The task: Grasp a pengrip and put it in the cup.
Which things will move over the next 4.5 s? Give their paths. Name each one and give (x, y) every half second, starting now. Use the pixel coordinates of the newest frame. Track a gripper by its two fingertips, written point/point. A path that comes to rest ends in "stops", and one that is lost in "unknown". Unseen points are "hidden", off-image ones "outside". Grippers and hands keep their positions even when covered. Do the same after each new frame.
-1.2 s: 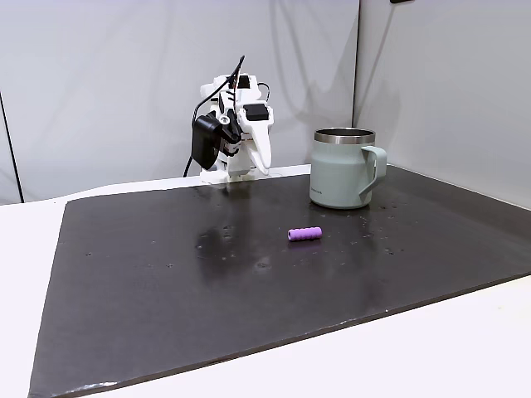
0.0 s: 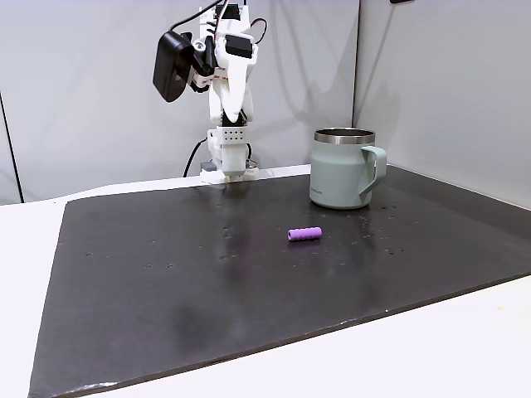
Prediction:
purple pen grip: (304, 234) (304, 234) (304, 234) (304, 234) (304, 234) (304, 234) (295, 228) (293, 134) (326, 89) (345, 97)
white robot gripper: (235, 117)/(233, 121) (234, 161)/(233, 161) (241, 198)/(239, 195) (277, 206)/(267, 202) (314, 213)/(295, 210) (314, 245)/(295, 235) (296, 235)/(292, 230) (296, 138)/(286, 133) (331, 91)/(319, 89) (352, 99)/(339, 97)

